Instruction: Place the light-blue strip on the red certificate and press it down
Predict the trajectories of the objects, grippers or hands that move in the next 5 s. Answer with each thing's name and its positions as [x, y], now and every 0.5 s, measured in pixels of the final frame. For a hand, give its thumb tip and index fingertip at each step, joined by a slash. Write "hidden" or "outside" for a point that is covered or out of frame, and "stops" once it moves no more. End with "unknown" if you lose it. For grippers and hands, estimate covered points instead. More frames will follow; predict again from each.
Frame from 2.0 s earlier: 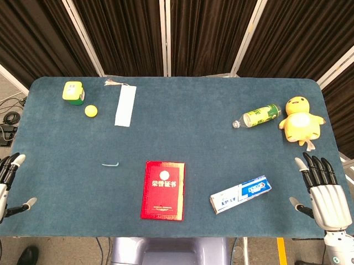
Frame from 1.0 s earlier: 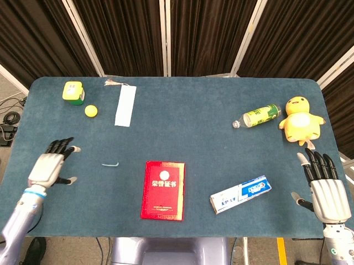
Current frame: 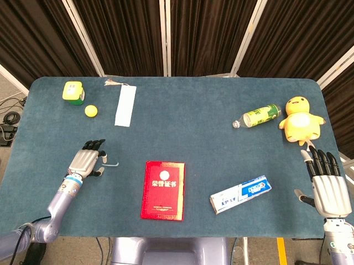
light-blue strip: [111, 165] [111, 167] [126, 163] [153, 176] [163, 187] [165, 191] [162, 190] stops
left robot hand: [103, 168]/[105, 162] [104, 166]/[105, 165] [118, 163]/[119, 161] [148, 173]/[151, 170] [161, 183]/[164, 180] [157, 182]/[165, 173] [140, 171]/[159, 145] [86, 160]/[91, 119] [52, 173]/[44, 131] stops
right robot hand: [295, 190]/[301, 150] [296, 190]/[302, 150] [295, 190]/[302, 150] [299, 189]/[307, 145] [299, 188]/[308, 144] [299, 188]/[307, 145] [297, 189]/[305, 148] [275, 174]/[268, 147] [222, 187]/[206, 172] [175, 192]/[167, 187] [167, 192]/[157, 188]

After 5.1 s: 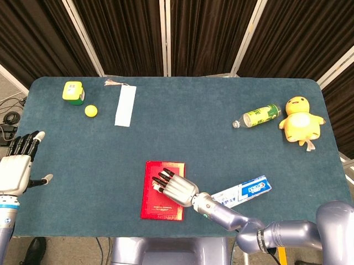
light-blue strip: [161, 189] [165, 191] [170, 193] hidden hidden hidden [171, 193] [171, 193] [171, 193] hidden hidden
right robot hand: [165, 193]/[155, 188] [169, 193]/[159, 188] [173, 194]/[165, 190] [171, 195]/[164, 190] [170, 195]/[164, 190] [171, 194]/[163, 187] [172, 195]/[163, 187] [172, 194]/[164, 186] [171, 195]/[164, 189] [171, 196]/[165, 192] [178, 192]/[171, 187]

